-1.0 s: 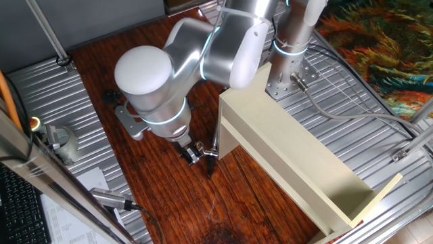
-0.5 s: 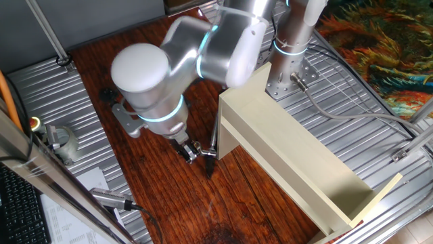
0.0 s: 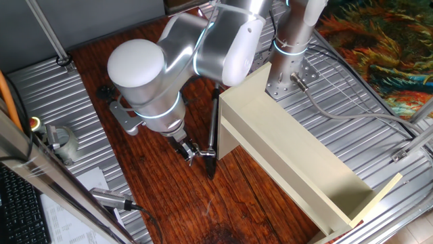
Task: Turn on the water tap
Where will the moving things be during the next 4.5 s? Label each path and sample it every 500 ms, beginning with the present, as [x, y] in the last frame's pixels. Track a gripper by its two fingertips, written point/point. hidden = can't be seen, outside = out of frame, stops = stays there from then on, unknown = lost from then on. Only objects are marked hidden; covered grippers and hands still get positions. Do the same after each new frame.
chrome water tap on black stand: [210, 136] [212, 137] [214, 136] [215, 135] [209, 135] [199, 134] [193, 135] [188, 136] stops
gripper: [186, 153]/[186, 153] [189, 154]/[189, 154] [193, 152]/[193, 152] stops

